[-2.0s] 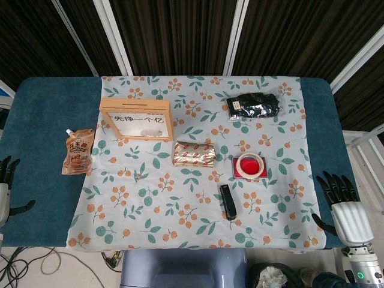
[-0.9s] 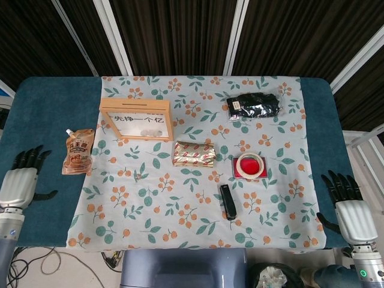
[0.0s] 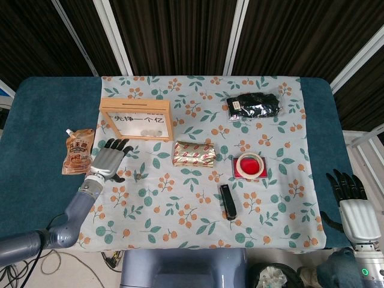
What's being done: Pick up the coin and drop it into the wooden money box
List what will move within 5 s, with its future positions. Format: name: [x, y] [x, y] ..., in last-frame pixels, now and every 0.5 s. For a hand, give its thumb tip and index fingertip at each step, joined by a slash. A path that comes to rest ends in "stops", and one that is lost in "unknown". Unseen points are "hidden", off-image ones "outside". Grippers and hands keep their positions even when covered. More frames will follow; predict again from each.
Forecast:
left robot hand: [124, 179]/[133, 148] [134, 179]/[142, 149] [135, 178]/[143, 150] [137, 178]/[146, 150] [139, 179]/[147, 152] [139, 179]/[145, 156] [139, 179]/[143, 164] [139, 179]/[140, 170] [139, 179]/[139, 173] [138, 178]/[138, 174] [136, 179]/[136, 175]
right robot hand: [321, 212]/[326, 174] [323, 211]/[330, 173] [322, 211]/[329, 173] [323, 210]/[330, 173] [323, 210]/[331, 172] [323, 210]/[331, 172] [323, 210]/[331, 172] [324, 210]/[332, 172] stops

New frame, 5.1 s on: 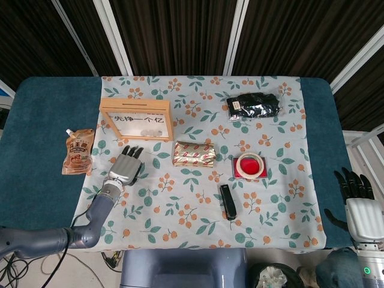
small silver coin: [136, 177] [137, 175] [136, 171] [140, 153] [130, 123] [131, 109] [131, 100] [132, 99] [134, 101] stops
left robot hand: [136, 179]/[136, 175] [137, 177]/[137, 174] [136, 172]/[136, 168] [140, 155]/[139, 151] [130, 125]/[129, 121] [131, 112]/[130, 108] [131, 102]/[130, 99] [131, 101]/[130, 97] [134, 103]/[133, 100] [135, 104]/[134, 101] [136, 105]/[136, 101]
right robot hand: [325, 209]/[335, 172] [325, 209]/[335, 171] [324, 211]/[333, 172] [325, 210]/[333, 172] [327, 209]/[336, 171] [333, 207]/[342, 169] [337, 205]/[347, 168] [339, 204]/[349, 167] [341, 204]/[352, 167] [343, 203]/[354, 167] [344, 203]/[355, 166]

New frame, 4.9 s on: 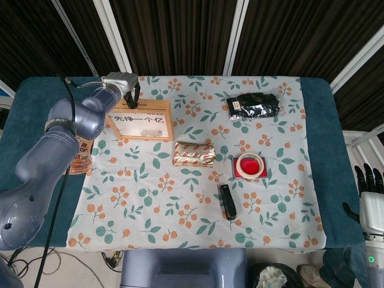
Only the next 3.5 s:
small silver coin: [137, 103] [138, 101] [140, 100] [141, 128] [142, 133] stops
left robot hand: [136, 105]/[136, 101] [137, 104]/[137, 99] [138, 102]/[139, 97] [141, 103]/[142, 96] [136, 98]/[142, 85] [93, 128]/[99, 106] [55, 171]/[57, 145] [59, 176]/[61, 149]
right robot hand: [344, 203]/[355, 166] [344, 203]/[356, 166] [346, 202]/[359, 166] [347, 202]/[361, 165] [344, 202]/[357, 166] [336, 204]/[347, 167] [329, 205]/[339, 167] [327, 205]/[336, 167]

